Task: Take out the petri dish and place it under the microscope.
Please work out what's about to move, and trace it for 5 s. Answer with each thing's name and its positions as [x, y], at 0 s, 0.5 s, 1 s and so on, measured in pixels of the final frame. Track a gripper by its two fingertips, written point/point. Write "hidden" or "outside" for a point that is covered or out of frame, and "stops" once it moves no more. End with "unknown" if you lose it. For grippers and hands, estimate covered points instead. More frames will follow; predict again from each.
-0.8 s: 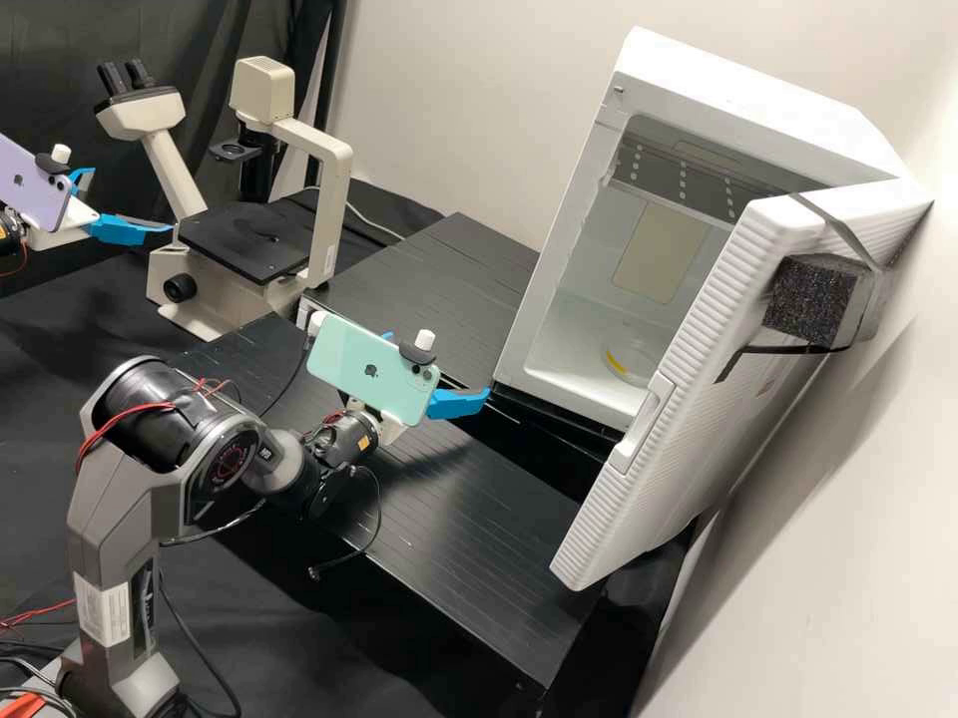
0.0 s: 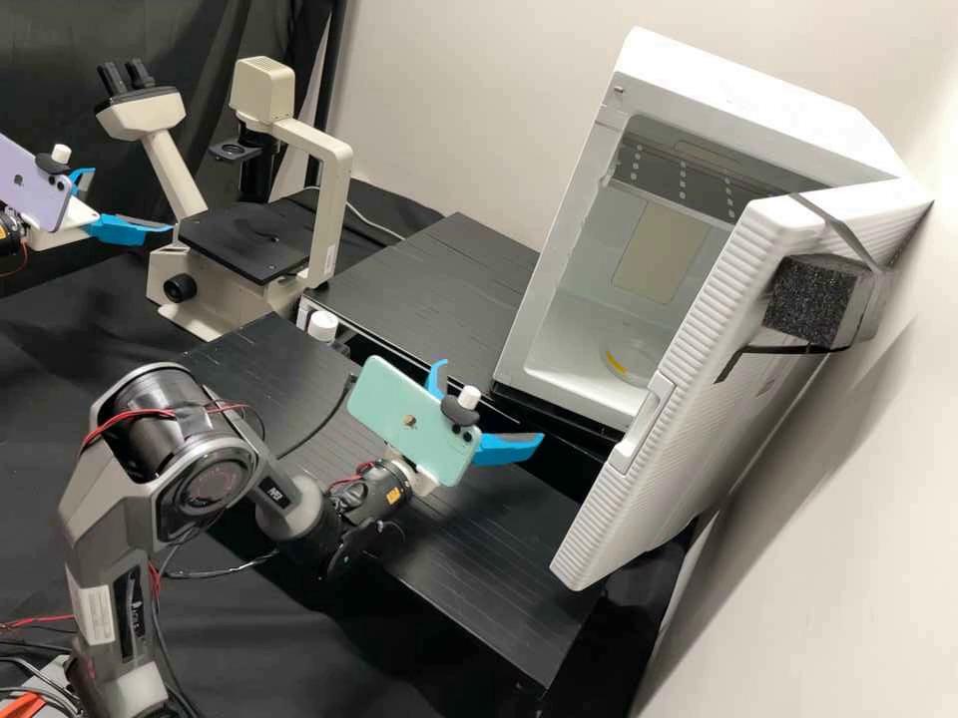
clear petri dish with yellow tape: [635, 359] [635, 359] [635, 359] [635, 359] [635, 359] [635, 359] [635, 359] [635, 359] [635, 359] [629, 356] [614, 374]
robot's right gripper: [536, 440]/[439, 366] [637, 429]/[538, 347] [666, 398]/[569, 329] [682, 387]/[582, 332] [682, 387]/[585, 334] [672, 380]/[597, 336] [665, 378]/[607, 342] [661, 383]/[604, 345] [658, 382]/[601, 344] [649, 383]/[593, 345] [653, 399]/[594, 354]

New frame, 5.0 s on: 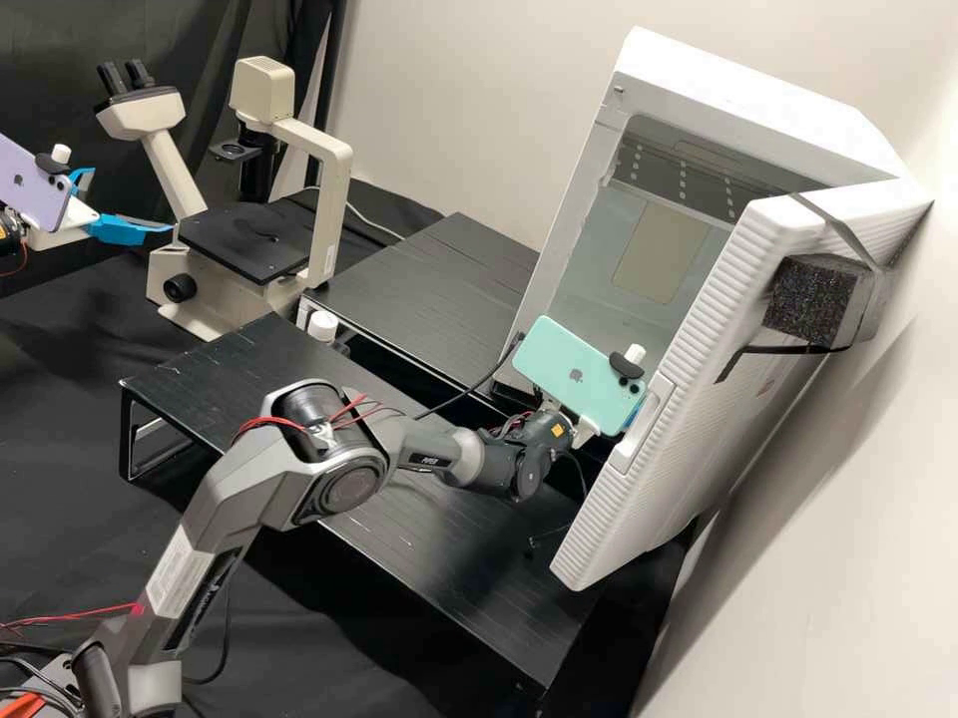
clear petri dish with yellow tape: [614, 374] [549, 384] [422, 316] [331, 275] [283, 248] [269, 233] [265, 227] hidden hidden hidden hidden
robot's right gripper: [653, 399]/[594, 354] [594, 409]/[532, 359] [461, 334]/[387, 294] [362, 272]/[284, 251] [320, 252]/[246, 239] [308, 235]/[238, 226] [307, 235]/[241, 227] [293, 226]/[227, 215] [306, 233]/[206, 215] [304, 236]/[204, 218] [315, 239]/[213, 222]

